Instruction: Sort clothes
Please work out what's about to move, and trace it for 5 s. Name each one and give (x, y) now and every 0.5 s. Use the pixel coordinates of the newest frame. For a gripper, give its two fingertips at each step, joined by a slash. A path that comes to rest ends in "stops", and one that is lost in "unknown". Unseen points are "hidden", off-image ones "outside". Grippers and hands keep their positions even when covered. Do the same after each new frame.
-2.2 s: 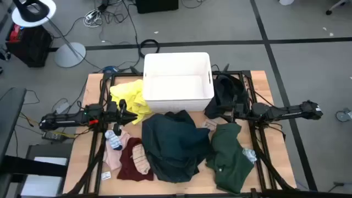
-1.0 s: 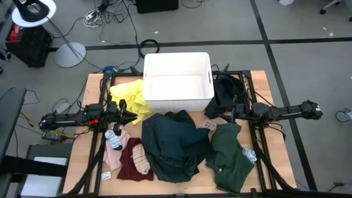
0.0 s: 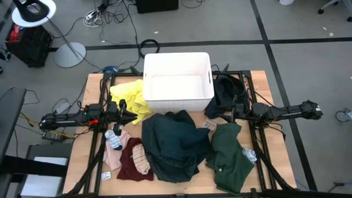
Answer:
robot's left gripper: (138, 116)/(138, 119) (138, 116)/(138, 119) (134, 105)/(134, 107) (132, 102)/(132, 105) (130, 104)/(130, 106) (128, 103)/(128, 105) (121, 102)/(122, 104) (116, 100)/(116, 103) (117, 103)/(117, 106) (116, 100)/(117, 107) (119, 95)/(121, 101)

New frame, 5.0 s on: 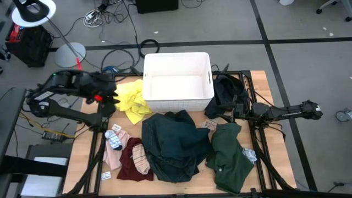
yellow shirt: (131, 100) (131, 100) (131, 100) (131, 100) (131, 100) (131, 100) (131, 99) (130, 99) (129, 96) (126, 84) (126, 65)
robot's left gripper: (119, 95)/(121, 101) (126, 97)/(129, 101) (125, 88)/(127, 93) (128, 83)/(131, 87) (130, 88)/(133, 91) (129, 92)/(132, 96) (131, 97)/(133, 98) (128, 91)/(128, 91) (118, 78)/(118, 78) (111, 56)/(111, 56) (113, 27)/(113, 27)

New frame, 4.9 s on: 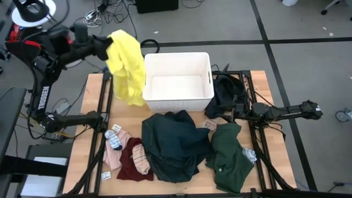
yellow shirt: (127, 68) (135, 61) (147, 58) (155, 66) (156, 79) (153, 87) (155, 90) (157, 94) stops
robot's left gripper: (113, 34)/(113, 34) (118, 8)/(118, 8) outside (161, 11)/(161, 11) (162, 44)/(162, 44) (157, 64)/(158, 65) (168, 69)/(169, 72) (162, 63)/(163, 68) (141, 68)/(142, 73) (130, 82)/(131, 87) (135, 93)/(136, 97)

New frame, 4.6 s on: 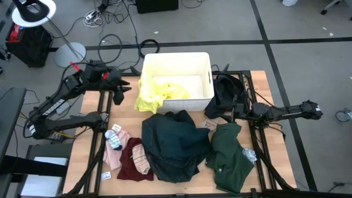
yellow shirt: (158, 95) (158, 95) (158, 95) (158, 94) (157, 93) (154, 88) (159, 80) (171, 76) (175, 82) (176, 89) (176, 90)
robot's left gripper: (130, 85)/(132, 89) (135, 94)/(136, 98) (138, 95)/(139, 100) (141, 97)/(142, 102) (137, 90)/(137, 90) (137, 59)/(137, 59) (157, 41)/(157, 41) (173, 34)/(173, 34) (178, 56)/(178, 56) (178, 74)/(178, 74) (177, 77)/(178, 79)

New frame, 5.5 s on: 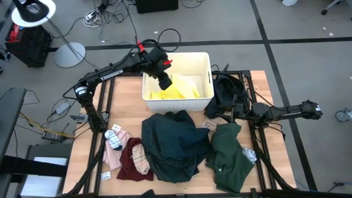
robot's left gripper: (165, 75)/(167, 78) (166, 74)/(168, 78) (167, 74)/(170, 78) (168, 83)/(169, 87) (158, 90)/(159, 95) (153, 96)/(155, 101) (151, 113)/(153, 118) (138, 117)/(139, 122) (133, 120)/(133, 125) (130, 125)/(130, 130) (130, 125)/(129, 131)
robot's right gripper: (216, 114)/(217, 106) (216, 114)/(217, 106) (216, 114)/(217, 106) (217, 109)/(219, 102) (220, 107)/(222, 99) (218, 99)/(221, 91) (218, 98)/(220, 89) (220, 112)/(221, 106) (215, 127)/(219, 123) (219, 138)/(227, 135) (218, 147)/(231, 145)

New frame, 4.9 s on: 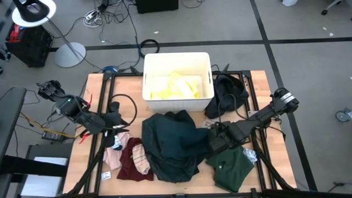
dark green shirt: (229, 157) (229, 158) (226, 155) (216, 143) (205, 127) (192, 104) (178, 75) (183, 52) (181, 65) (178, 78) (178, 82)
robot's left gripper: (130, 125)/(129, 131) (130, 125)/(130, 131) (130, 125)/(129, 130) (123, 114)/(123, 119) (122, 112)/(122, 117) (122, 108)/(122, 113) (129, 112)/(129, 117) (131, 104)/(132, 108) (135, 106)/(135, 111) (135, 104)/(135, 109) (136, 101)/(136, 106)
robot's right gripper: (221, 146)/(233, 143) (221, 149)/(228, 148) (230, 143)/(230, 143) (221, 137)/(222, 137) (211, 118)/(211, 118) (195, 96)/(195, 96) (184, 64)/(184, 64) (189, 44)/(189, 44) (186, 56)/(186, 56) (181, 72)/(181, 72) (178, 78)/(179, 77)

